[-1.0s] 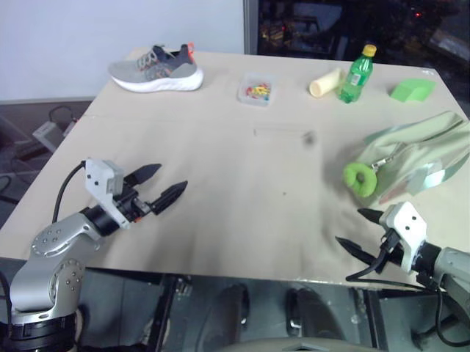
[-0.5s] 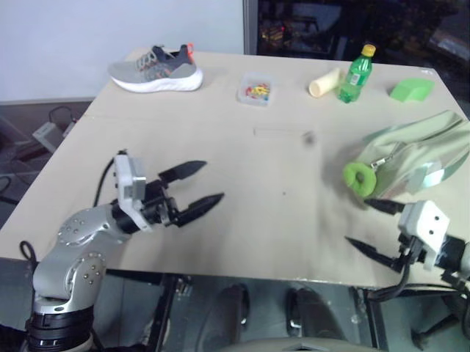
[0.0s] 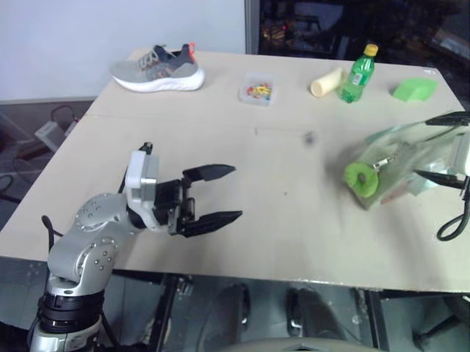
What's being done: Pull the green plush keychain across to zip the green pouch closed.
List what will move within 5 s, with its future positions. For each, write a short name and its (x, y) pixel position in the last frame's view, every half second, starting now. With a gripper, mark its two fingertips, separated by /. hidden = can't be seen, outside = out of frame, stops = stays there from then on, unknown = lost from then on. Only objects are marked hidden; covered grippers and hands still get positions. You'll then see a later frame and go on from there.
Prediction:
green pouch: (419, 157) (416, 155) (372, 142) (294, 139) (288, 140) (282, 140) (273, 139) (267, 139) (264, 139) stops
green plush keychain: (361, 178) (361, 178) (317, 137) (234, 143) (229, 140) (222, 136) (209, 122) (199, 149) (203, 137) (199, 129) (195, 121)
left gripper: (236, 169)/(243, 213) (232, 177)/(241, 221) (219, 169)/(236, 203) (180, 161)/(206, 175) (200, 151)/(217, 165) (221, 149)/(223, 153) (202, 133)/(204, 136) (219, 65)/(230, 95) (178, 147)/(196, 162) (187, 139)/(198, 148) (197, 131)/(200, 134)
right gripper: (424, 122)/(413, 170) (430, 128)/(428, 167) (379, 126)/(372, 136) (273, 131)/(269, 136) (267, 131)/(263, 137) (261, 131)/(258, 137) (253, 132)/(250, 138) (247, 132)/(243, 138) stops

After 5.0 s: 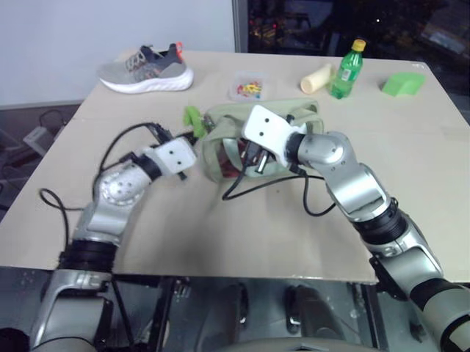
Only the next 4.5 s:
green plush keychain: (195, 121) (222, 93) (236, 121) (241, 122) (244, 121) (246, 119) (243, 113) (251, 88) (304, 65) (330, 124)
left gripper: (197, 131)/(200, 134) (199, 77)/(203, 86) (185, 88)/(202, 110) (195, 147)/(209, 156) (204, 148)/(212, 150) (205, 146)/(213, 148) (204, 147)/(212, 148) (200, 148)/(209, 149) (193, 148)/(202, 149) (192, 148)/(201, 148)
right gripper: (243, 132)/(239, 138) (239, 132)/(236, 138) (237, 133)/(234, 139) (243, 134)/(239, 140) (249, 127)/(244, 138) (256, 101)/(244, 129) (253, 102)/(247, 118) (260, 81)/(256, 89) (311, 61)/(309, 66) (338, 123)/(334, 127)

